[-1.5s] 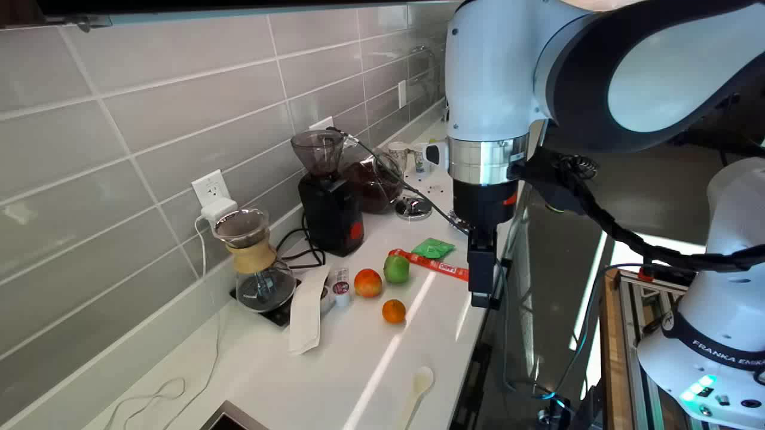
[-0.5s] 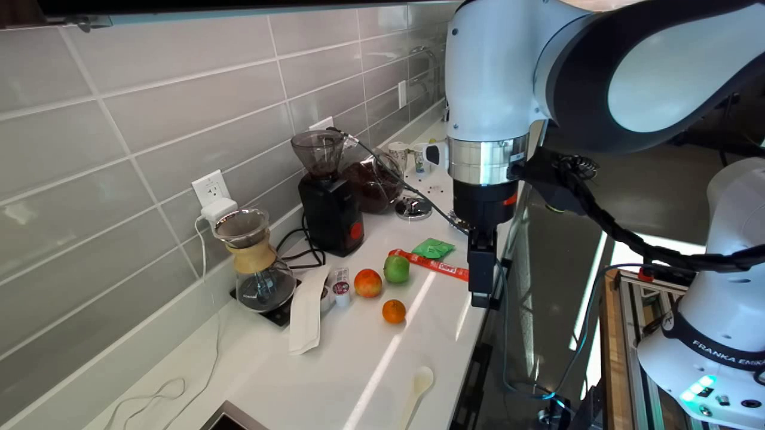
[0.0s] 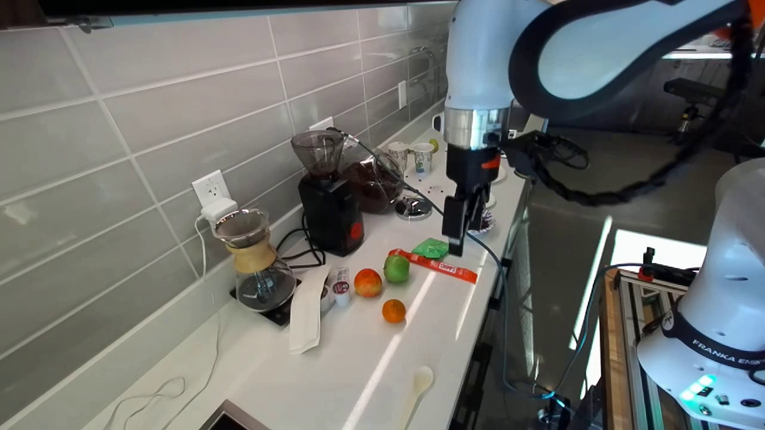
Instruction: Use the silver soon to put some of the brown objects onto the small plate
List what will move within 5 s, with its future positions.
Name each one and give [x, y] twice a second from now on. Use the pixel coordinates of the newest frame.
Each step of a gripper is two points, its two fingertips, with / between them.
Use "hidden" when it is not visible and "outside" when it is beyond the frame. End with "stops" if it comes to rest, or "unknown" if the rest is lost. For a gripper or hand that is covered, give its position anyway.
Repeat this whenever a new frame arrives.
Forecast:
gripper: [473, 230]/[457, 255] [460, 172]/[436, 179] [468, 148]/[448, 159] [469, 148]/[448, 158] [469, 148]/[448, 158] [469, 144]/[448, 154] [464, 134]/[444, 145] [446, 133]/[431, 145] [447, 138]/[433, 150] [444, 140]/[430, 152] [435, 157]/[422, 169]

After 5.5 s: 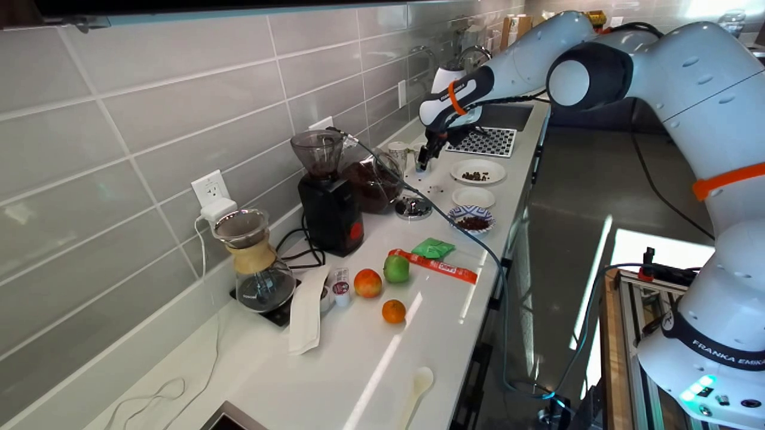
gripper: [436, 157]/[425, 169] [428, 165]/[417, 175] [427, 164]/[417, 174] [424, 165]/[417, 176] [417, 170]/[410, 180] [413, 174]/[405, 184] [409, 179]/[404, 185] [411, 179]/[403, 188] [407, 185]/[404, 189] stops

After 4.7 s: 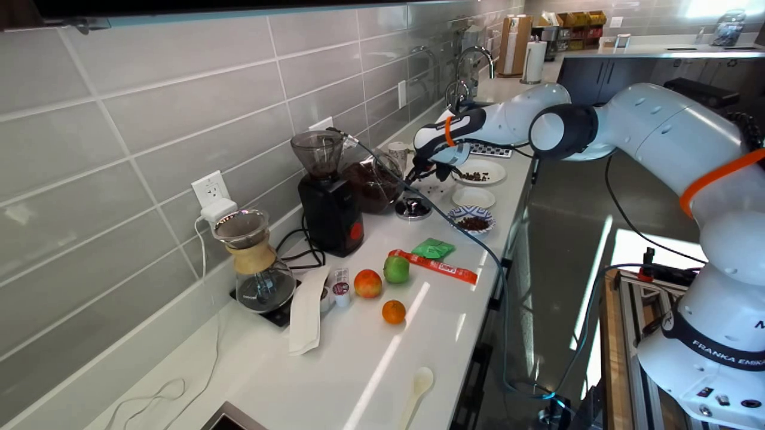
long silver spoon: [390, 183] [396, 175] [401, 168] [411, 164] [428, 169] [439, 170] [435, 164] [433, 154] [422, 156] [411, 160] [400, 164]
gripper: [405, 188]/[405, 189] [406, 183]/[405, 184] [412, 172]/[411, 173] [424, 166]/[423, 167] [444, 168]/[444, 169] [454, 164]/[454, 165] [453, 154]/[453, 155] [451, 145]/[451, 146] [435, 152]/[436, 153] [420, 158]/[420, 159] [410, 160]/[410, 161]

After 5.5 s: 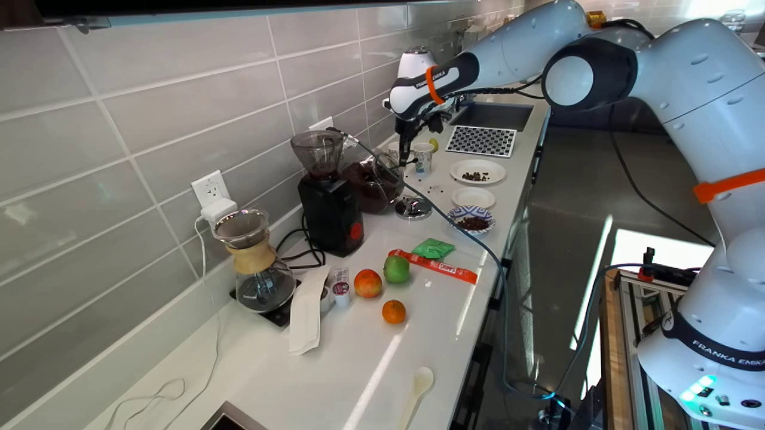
long silver spoon: [393, 168] [391, 171] [391, 173] [391, 174] [393, 172] [395, 169] [404, 166] [414, 162] [423, 162] [432, 163] [433, 166]
scoop of brown coffee beans: [372, 183] [372, 183] [372, 183] [372, 183] [373, 179] [375, 174] [382, 170] [391, 169] [400, 170] [409, 172] [410, 172]
gripper: [403, 164]/[403, 166] [402, 168]/[401, 169] [400, 169]/[400, 170] [400, 171]/[399, 172] [403, 168]/[402, 169] [405, 167]/[405, 168] [415, 165]/[415, 166] [427, 157]/[428, 158] [441, 156]/[441, 156] [450, 157]/[451, 158] [450, 162]/[450, 163]

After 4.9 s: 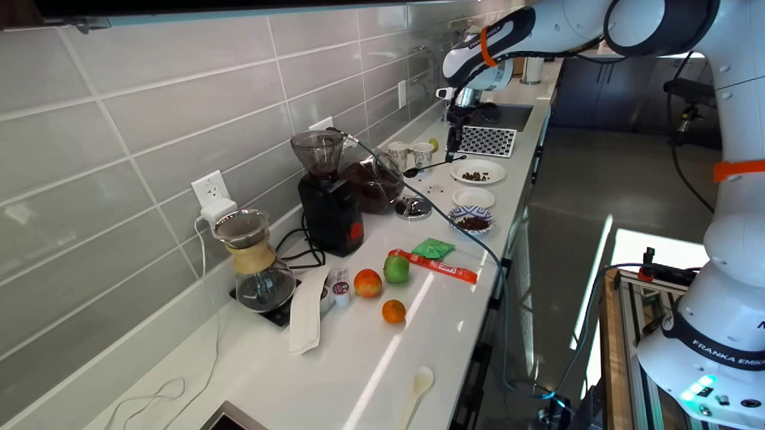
long silver spoon: [433, 166] [434, 166] [446, 173] [464, 182] [474, 184] [481, 182] [493, 183] [497, 184] [500, 182] [496, 182] [494, 182]
scoop of brown coffee beans: [410, 172] [411, 173] [423, 180] [441, 188] [451, 187] [458, 183] [470, 185] stops
gripper: [450, 162]/[450, 162] [450, 161]/[450, 162] [462, 168]/[462, 169] [483, 179]/[484, 180] [487, 180]/[488, 181] [496, 180]/[496, 181] [507, 181]/[507, 183] [510, 181]/[510, 182] [513, 177]/[513, 179] [508, 176]/[508, 178] [506, 176]/[506, 178]

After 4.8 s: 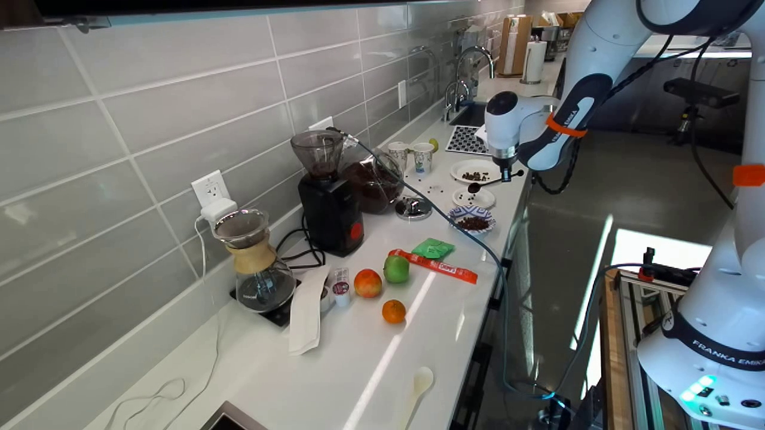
long silver spoon: [494, 182] [495, 179] [498, 173] [499, 173] [500, 174] [501, 174] [502, 174] [502, 172] [502, 159] [496, 157] [483, 162]
gripper: [506, 176]/[506, 178] [505, 174]/[505, 177] [509, 167]/[510, 169] [504, 161]/[505, 163] [504, 156]/[506, 158] [503, 151]/[505, 153] [501, 148]/[503, 150] [503, 147]/[505, 149] [515, 146]/[516, 148] [509, 151]/[509, 153] [491, 163]/[490, 165]

